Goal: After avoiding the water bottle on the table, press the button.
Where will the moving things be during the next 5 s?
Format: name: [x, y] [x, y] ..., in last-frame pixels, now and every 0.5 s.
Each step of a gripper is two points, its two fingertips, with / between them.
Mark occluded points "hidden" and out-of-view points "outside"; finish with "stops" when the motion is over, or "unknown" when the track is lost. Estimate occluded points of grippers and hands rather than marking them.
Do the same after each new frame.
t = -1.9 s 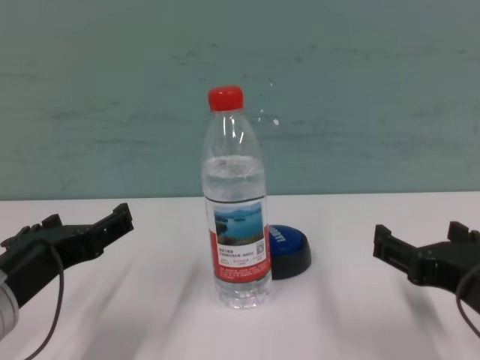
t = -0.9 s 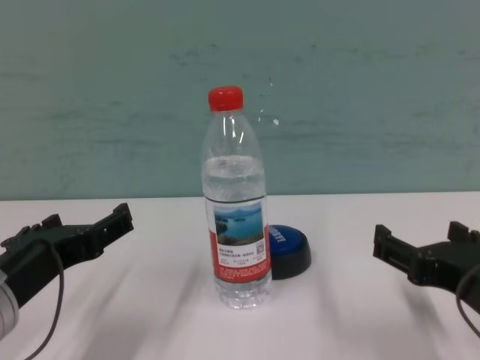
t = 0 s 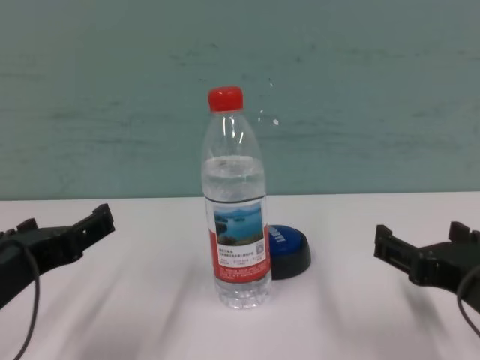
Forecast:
robot's left gripper: [8, 208]/[83, 214] outside/[78, 222] [23, 234]/[105, 248] [53, 244]/[133, 271] [58, 240]/[135, 278] [42, 260]/[115, 299] [37, 276]/[105, 320] [36, 272]/[101, 317] [17, 254]/[79, 299] outside/[43, 277] outside/[37, 244]

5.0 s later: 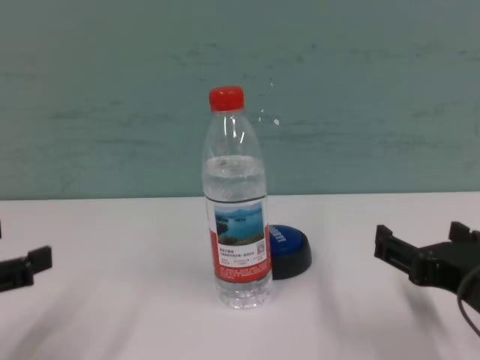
robot's left gripper: outside/[37, 244] [11, 171]/[60, 208] [51, 155]/[96, 190] [91, 149]/[132, 183] [115, 152]/[154, 185] [131, 150]/[169, 183] [141, 148]/[180, 181] [131, 151]/[171, 182] [103, 154]/[146, 186] [89, 156]/[135, 192] [81, 163]/[132, 202]

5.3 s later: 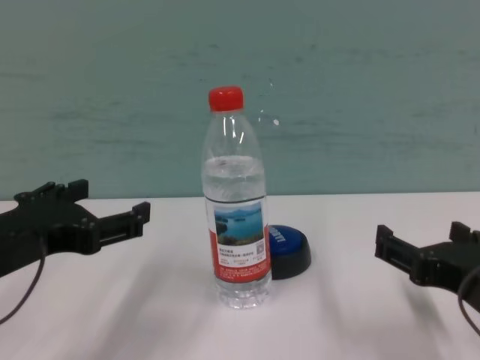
robot's left gripper: [79, 166]/[135, 204] [97, 176]/[158, 212] [106, 188]/[172, 224] [114, 214]/[185, 248] [112, 233]/[184, 273] [81, 229]/[154, 270] [58, 229]/[132, 269] [59, 244]/[131, 284] [62, 252]/[132, 294] stops

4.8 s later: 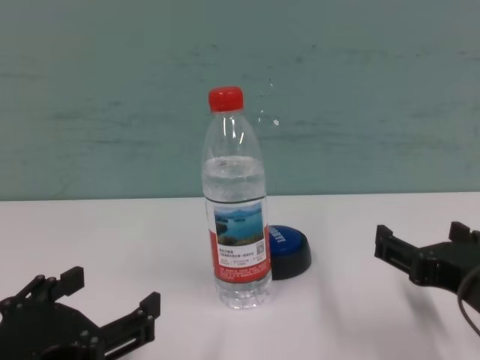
robot's right gripper: [376, 217]/[445, 217] [373, 209]/[442, 209] [369, 194]/[438, 192] [370, 192]/[439, 187] [376, 195]/[445, 189] [374, 201]/[441, 194] [357, 221]/[422, 209] [349, 233]/[413, 222] [347, 236]/[409, 228] [348, 241]/[412, 227] [348, 252]/[412, 228]

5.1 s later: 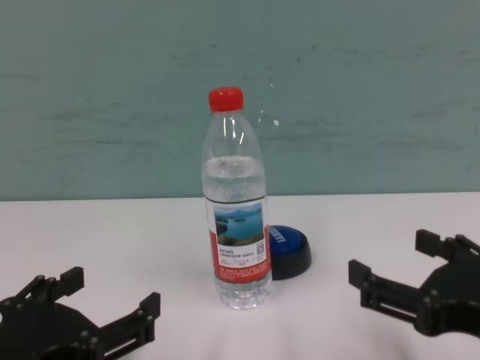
robot's right gripper: [348, 254]/[412, 228] [354, 264]/[417, 237] [358, 259]/[420, 234] [351, 237]/[411, 220] [347, 215]/[404, 201] [345, 203]/[400, 187] [334, 202]/[388, 185] [333, 203]/[386, 186] [335, 202]/[387, 184] [326, 190]/[373, 170] [304, 184]/[348, 164]

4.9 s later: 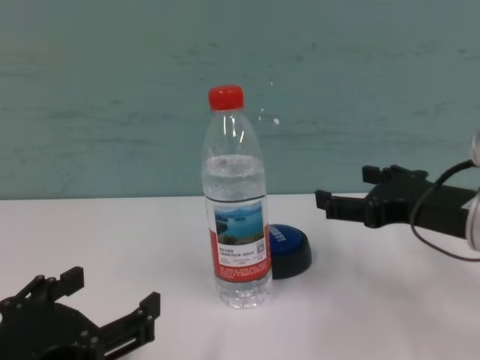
robot's right gripper: [308, 185]/[352, 164] [293, 185]/[335, 166] [288, 188]/[328, 170] [283, 191]/[323, 172] [276, 192]/[316, 174] [268, 197]/[308, 179] [268, 207]/[307, 189] [267, 215]/[307, 197] [268, 202]/[308, 184] [273, 178]/[315, 161] [285, 168]/[328, 153]

